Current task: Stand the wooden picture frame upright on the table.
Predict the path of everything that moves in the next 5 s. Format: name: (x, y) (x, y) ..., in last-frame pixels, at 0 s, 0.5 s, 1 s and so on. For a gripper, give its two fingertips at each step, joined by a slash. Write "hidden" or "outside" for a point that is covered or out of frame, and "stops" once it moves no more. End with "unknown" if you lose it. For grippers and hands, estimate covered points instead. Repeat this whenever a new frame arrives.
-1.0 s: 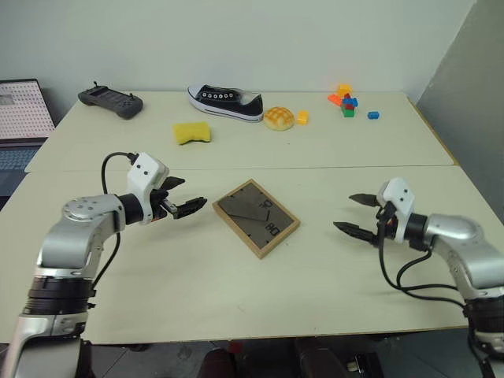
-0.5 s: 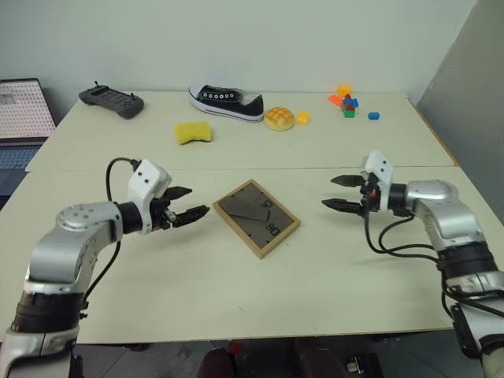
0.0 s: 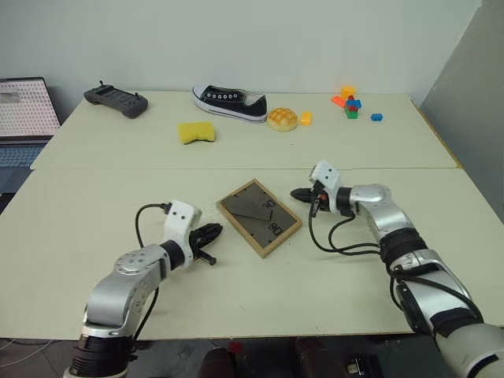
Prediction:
wooden picture frame: (259, 217) (264, 229) (266, 234) (266, 235) (265, 234) (262, 227) (266, 215) (268, 181) (261, 167) (262, 168) (270, 174)
left gripper: (220, 225)/(223, 228) (231, 228)/(233, 230) (224, 231)/(226, 233) (224, 234)/(226, 232) (243, 253)/(250, 248) (256, 250)/(264, 244) (254, 238)/(259, 234) (254, 210)/(258, 207) (251, 201)/(254, 197) (252, 201)/(255, 198) (259, 206)/(262, 203)
right gripper: (291, 192)/(291, 195) (291, 220)/(291, 222) (309, 224)/(309, 226) (312, 224)/(312, 226) (297, 235)/(297, 238) (292, 229)/(292, 233) (309, 198)/(306, 204) (296, 164)/(286, 181) (272, 157)/(253, 183) (287, 172)/(275, 198) (283, 158)/(268, 184)

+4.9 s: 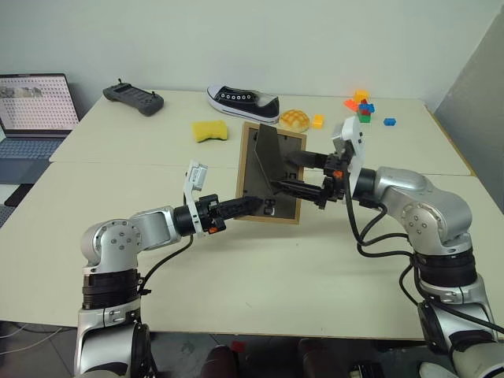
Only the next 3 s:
wooden picture frame: (271, 173) (268, 180) (271, 180) (278, 184) (282, 188) (283, 172) (280, 174)
left gripper: (260, 205)/(263, 202) (256, 210)/(259, 207) (258, 207)/(261, 204) (263, 208)/(267, 205) (265, 212)/(272, 205) (239, 191)/(245, 185) (224, 192)/(245, 207)
right gripper: (284, 157)/(269, 183) (279, 161)/(263, 187) (304, 176)/(305, 160) (308, 181)/(307, 153) (302, 179)/(296, 162) (296, 175)/(288, 185) (288, 191)/(280, 197)

